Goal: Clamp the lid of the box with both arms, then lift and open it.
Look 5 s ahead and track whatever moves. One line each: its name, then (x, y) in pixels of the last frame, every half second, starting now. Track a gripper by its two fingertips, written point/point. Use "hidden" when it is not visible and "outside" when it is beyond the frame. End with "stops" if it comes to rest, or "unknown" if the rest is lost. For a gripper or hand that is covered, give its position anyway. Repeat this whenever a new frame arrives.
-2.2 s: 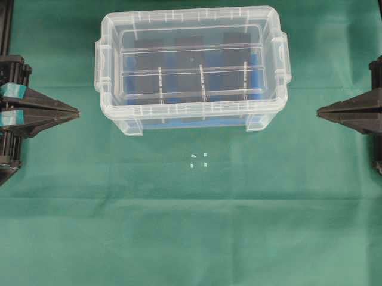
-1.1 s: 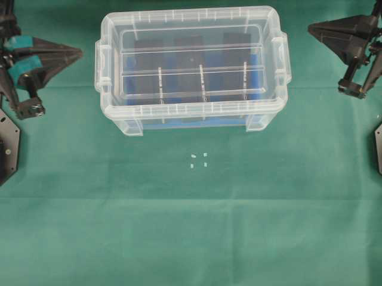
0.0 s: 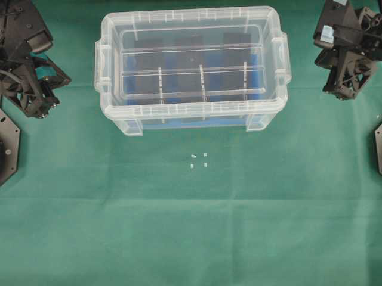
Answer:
robot's left gripper: (69, 73)/(69, 74) (58, 79)/(59, 80) (58, 79)/(58, 80) (76, 75)/(76, 75) (96, 73)/(97, 73) (101, 74)/(101, 74) (101, 74)/(101, 74) (101, 74)/(101, 75) (99, 73)/(99, 73) (101, 70)/(101, 71) (101, 70)/(101, 71)
robot's right gripper: (320, 55)/(321, 54) (319, 53)/(319, 51) (317, 52)/(317, 50) (308, 53)/(308, 51) (290, 51)/(291, 50) (284, 49)/(284, 47) (283, 50)/(284, 48) (282, 52)/(282, 50) (283, 51)/(283, 49) (284, 47)/(285, 46) (284, 48)/(284, 46)

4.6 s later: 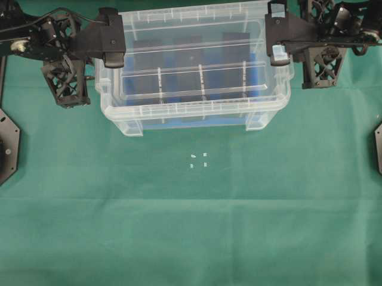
clear plastic lid: (193, 60) (192, 60) (192, 60) (192, 60) (192, 59) (190, 59) (186, 60) (183, 62) (186, 64) stops
robot's left gripper: (101, 70)/(101, 71) (100, 71)/(100, 72) (99, 78)/(99, 78) (101, 78)/(101, 79) (101, 79)/(101, 80) (100, 75)/(100, 75) (89, 67)/(89, 68) (90, 71)/(90, 72) (94, 73)/(94, 74) stops
robot's right gripper: (284, 47)/(285, 46) (284, 48)/(284, 46) (283, 48)/(284, 46) (283, 48)/(284, 46) (283, 48)/(284, 46) (283, 48)/(283, 46) (278, 54)/(278, 52) (278, 54)/(278, 52) (285, 50)/(285, 48) (284, 50)/(284, 49) (279, 53)/(279, 51)

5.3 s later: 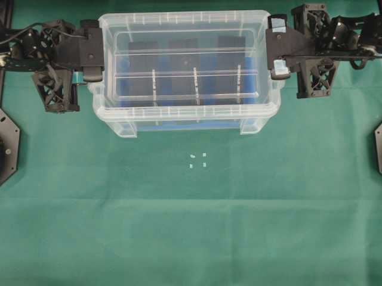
clear plastic lid: (186, 64) (187, 64) (188, 64) (189, 60) (190, 58) (190, 74) (190, 100) (190, 127) (190, 159) (190, 188) (190, 198)
robot's left gripper: (95, 73)/(95, 74) (98, 73)/(98, 74) (98, 74)/(98, 75) (97, 68)/(97, 69) (96, 67)/(96, 68) (94, 80)/(94, 80) (96, 106)/(96, 107) (95, 132)/(95, 132) (92, 161)/(92, 161) (91, 185)/(91, 186) (100, 193)/(100, 194)
robot's right gripper: (279, 57)/(279, 55) (280, 58)/(280, 57) (280, 57)/(280, 55) (282, 53)/(282, 51) (285, 45)/(286, 43) (288, 61)/(288, 59) (288, 84)/(288, 82) (289, 113)/(289, 111) (293, 149)/(293, 147) (292, 176)/(292, 174) (280, 188)/(280, 187)

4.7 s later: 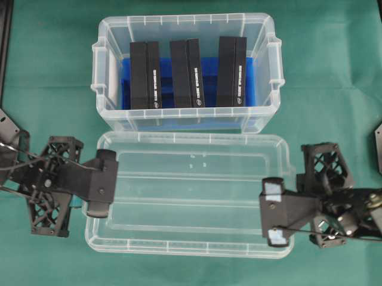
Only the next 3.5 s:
robot's left gripper: (97, 191)/(96, 192) (104, 194)/(103, 195) (103, 193)/(103, 194) (76, 191)/(76, 191) (88, 213)/(88, 214) (97, 196)/(97, 197) (81, 87)/(81, 88) (84, 52)/(84, 53)
robot's right gripper: (288, 179)/(288, 177) (279, 193)/(279, 191) (288, 191)/(288, 189) (315, 183)/(315, 182) (307, 190)/(307, 188) (304, 154)/(304, 152) (356, 29)/(357, 26) (356, 0)/outside

